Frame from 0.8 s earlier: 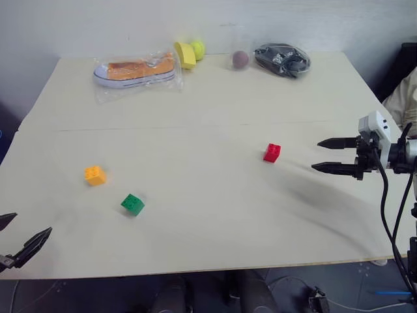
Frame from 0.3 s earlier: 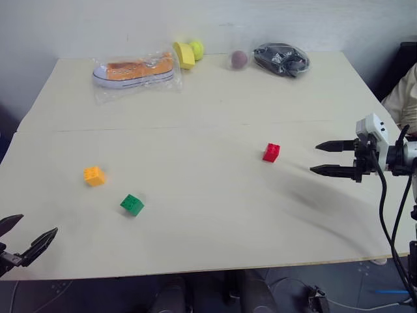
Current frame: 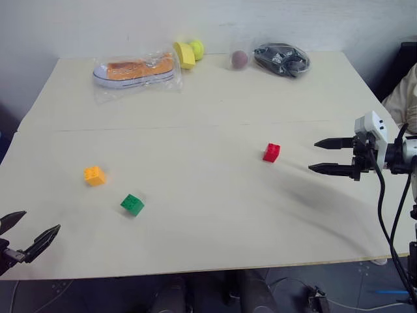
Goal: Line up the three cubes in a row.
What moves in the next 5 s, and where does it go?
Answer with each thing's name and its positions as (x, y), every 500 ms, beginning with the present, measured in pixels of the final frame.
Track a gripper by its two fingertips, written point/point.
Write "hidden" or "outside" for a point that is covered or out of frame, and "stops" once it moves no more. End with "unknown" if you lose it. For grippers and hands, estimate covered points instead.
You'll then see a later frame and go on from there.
red cube: (272, 153) (272, 153) (271, 153) (273, 165) (269, 189) (264, 214) (265, 220) stops
green cube: (132, 205) (132, 205) (132, 205) (135, 204) hidden hidden (139, 200) (141, 199) (139, 200) (135, 200) (141, 200)
orange-yellow cube: (94, 175) (94, 175) hidden hidden hidden (100, 171) (103, 170) (106, 169) (104, 170) stops
left gripper: (27, 211)/(61, 225) (137, 173)/(151, 207) (166, 164)/(173, 204) (184, 168)/(184, 212) (191, 180)/(187, 224) (196, 191)/(189, 235) (127, 194)/(141, 224) (106, 190)/(130, 208) (129, 184)/(151, 201) (136, 186)/(154, 199) (141, 193)/(153, 201)
right gripper: (313, 145)/(308, 167) (275, 136)/(270, 159) (270, 144)/(264, 162) (269, 159)/(266, 174) (263, 181)/(263, 200) (255, 204)/(259, 227) (253, 181)/(259, 215) (248, 167)/(255, 202) (245, 168)/(251, 204) (245, 167)/(249, 204) (249, 169)/(253, 206)

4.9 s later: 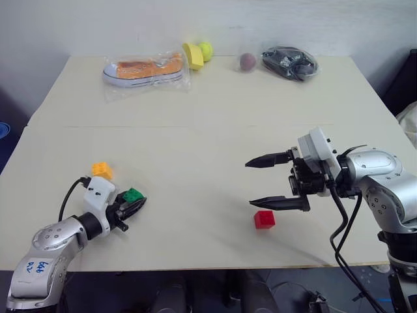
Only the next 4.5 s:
green cube: (134, 198) (170, 210) (200, 219) stops
orange-yellow cube: (101, 171) (101, 171) (103, 171) (104, 170) (108, 168) (108, 168) (107, 168) (117, 172) (143, 197) (155, 215)
left gripper: (133, 191)/(147, 198) (173, 202)/(181, 215) (206, 211)/(208, 229) (170, 200)/(181, 218) (98, 183)/(126, 193) (96, 172)/(127, 177) (97, 165)/(122, 166) (114, 167)/(127, 172) (148, 190)/(153, 205) (165, 208)/(162, 226)
right gripper: (245, 166)/(249, 202) (264, 184)/(270, 222) (280, 200)/(287, 238) (273, 189)/(279, 228) (261, 171)/(266, 208) (253, 169)/(258, 205) (247, 165)/(251, 201) (247, 163)/(251, 199) (257, 171)/(262, 209) (267, 181)/(273, 221)

